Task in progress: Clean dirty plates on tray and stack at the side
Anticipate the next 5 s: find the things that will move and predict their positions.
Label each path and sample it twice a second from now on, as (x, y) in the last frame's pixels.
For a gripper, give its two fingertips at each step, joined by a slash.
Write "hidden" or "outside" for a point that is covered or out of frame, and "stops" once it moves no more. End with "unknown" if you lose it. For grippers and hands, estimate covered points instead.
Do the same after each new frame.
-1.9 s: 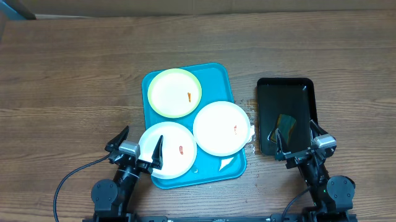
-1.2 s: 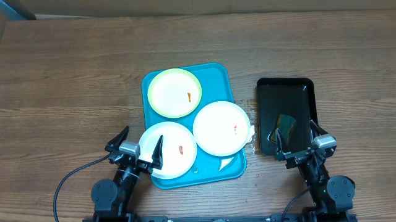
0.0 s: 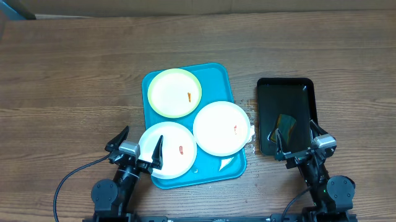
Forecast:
robot's left gripper: (128, 128)/(160, 135) (128, 128)/(160, 135) (128, 128)/(160, 135) (130, 130)/(159, 134) (128, 123)/(156, 131) (122, 124)/(155, 130) (121, 110)/(155, 116) (131, 131)/(162, 126) (136, 146)/(165, 139) stops
robot's right gripper: (279, 130)/(310, 122) (279, 130)/(310, 122) (279, 130)/(310, 122) (279, 130)/(310, 122) (267, 138)/(294, 124) (276, 136)/(304, 125) (271, 125)/(296, 110) (262, 102)/(286, 110) (282, 120)/(295, 128) (286, 127)/(286, 127) (279, 123)/(293, 130)

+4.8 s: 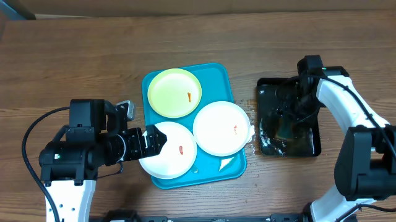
green and yellow sponge: (285, 126) (285, 127) (284, 128) (283, 129) (282, 128) (280, 126) (280, 124) (283, 120) (282, 122) (282, 123) (270, 123)
robot's left gripper: (135, 145)/(165, 138) (135, 144)/(165, 137) (135, 144)/(165, 137) (135, 144)/(165, 137) (135, 144)/(165, 137) (135, 145)/(165, 138) (119, 152)/(150, 144) (140, 131)/(166, 125) (183, 118)/(198, 120) (190, 122)/(198, 124) (195, 124)/(195, 124)
robot's right gripper: (280, 116)/(296, 125) (284, 133)/(284, 133) (278, 114)/(295, 122) (288, 124)/(288, 124) (280, 110)/(298, 118) (280, 125)/(284, 126) (284, 131)/(284, 131) (284, 117)/(284, 117) (284, 119)/(284, 119) (283, 120)/(283, 120) (273, 119)/(273, 119)

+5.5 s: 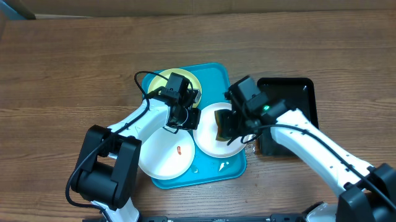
pale pink plate: (222, 130) (224, 127) (227, 123) (225, 127) (223, 130) (232, 115) (245, 96) (262, 81) (280, 75) stops
green and yellow sponge: (224, 125) (234, 126) (244, 128) (264, 122) (284, 116) (290, 117) (292, 119) stops
robot's left gripper: (195, 124)/(195, 124) (196, 123)/(196, 123) (199, 124)/(199, 124) (200, 128)/(200, 128) (195, 127)/(195, 127) (198, 114)/(198, 114) (213, 83)/(213, 83) (238, 65)/(238, 65) (258, 62)/(258, 62) (255, 61)/(255, 61) (259, 56)/(259, 56)
robot's right gripper: (225, 128)/(225, 128) (227, 138)/(227, 138) (249, 131)/(249, 131) (261, 129)/(261, 129) (291, 114)/(291, 115) (281, 124)/(299, 133) (280, 133)/(301, 145) (279, 147)/(303, 159) stops

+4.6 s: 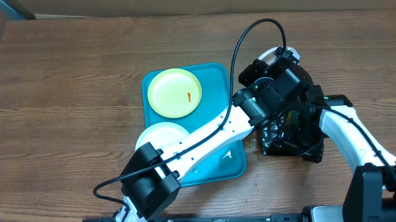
pale pink plate: (278, 73) (280, 74) (283, 75) (276, 76) (223, 79) (137, 90) (86, 112) (79, 126) (82, 129) stops
black water tray: (288, 117) (288, 117) (288, 117) (288, 117) (288, 117) (288, 117) (288, 117) (288, 116) (287, 113) (286, 110) (285, 107)
robot's left gripper: (255, 61)/(255, 61) (261, 57)/(261, 57) (265, 60)/(265, 60) (249, 64)/(249, 64) (205, 69)/(205, 70) (96, 91)/(96, 91) (55, 142)/(55, 142) (52, 152)/(65, 136) (95, 108)/(112, 99) (111, 113)/(139, 105) (117, 128)/(145, 120)
robot's right gripper: (279, 148)/(304, 160) (279, 148)/(304, 160) (279, 148)/(304, 160) (279, 149)/(304, 160) (279, 149)/(304, 160) (279, 148)/(304, 159) (279, 148)/(304, 159) (279, 147)/(304, 158) (279, 138)/(297, 146) (282, 116)/(301, 124) (285, 107)/(297, 113)

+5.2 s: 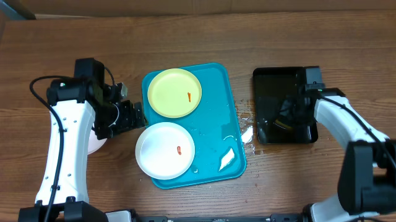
bluish white plate: (165, 150) (165, 150) (165, 150) (171, 149) (178, 147) (179, 147) (181, 146) (183, 144) (185, 144) stops
green and yellow sponge: (285, 120) (286, 124) (286, 127) (286, 129) (286, 130) (286, 130) (285, 130) (286, 130) (257, 129) (209, 127) (186, 150)
robot's left gripper: (120, 132)/(147, 124) (125, 143)/(150, 135) (130, 151)/(149, 145) (146, 143)/(146, 143) (154, 142)/(160, 141) (148, 150)/(155, 149) (154, 148)/(155, 148) (156, 147)/(156, 147) (157, 146)/(157, 146) (159, 145)/(159, 145) (159, 144)/(159, 144)
robot's right gripper: (285, 113)/(292, 116) (288, 118)/(297, 122) (286, 123)/(290, 125) (287, 126)/(288, 127) (282, 126)/(294, 133) (282, 126)/(294, 133) (281, 125)/(295, 133) (286, 129)/(287, 129) (276, 114)/(276, 114) (206, 130)/(207, 130) (187, 148)/(187, 148)

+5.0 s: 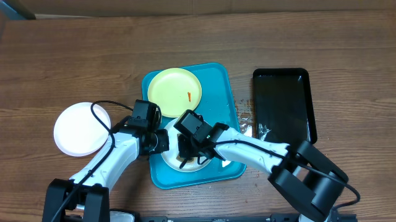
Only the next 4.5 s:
bluish white plate: (187, 144) (190, 143) (194, 143) (192, 143) (192, 142) (194, 142) (225, 94) (269, 78) (274, 80) (278, 82)
green and yellow sponge: (186, 150) (200, 146) (214, 142) (236, 126) (275, 116) (282, 118) (284, 115) (284, 115) hidden hidden
robot's left gripper: (159, 144)/(159, 144) (161, 144)/(161, 144) (167, 144)/(167, 144) (162, 144)/(162, 144) (163, 143)/(163, 143) (165, 140)/(165, 140) (192, 87)/(192, 87) (241, 69)/(241, 69) (275, 70)/(275, 70) (271, 67)/(271, 67)
robot's right gripper: (187, 148)/(187, 148) (205, 142)/(205, 142) (225, 143)/(225, 143) (243, 121)/(243, 121) (288, 104)/(290, 105) (282, 102)/(302, 113) (341, 96)/(359, 120) stops

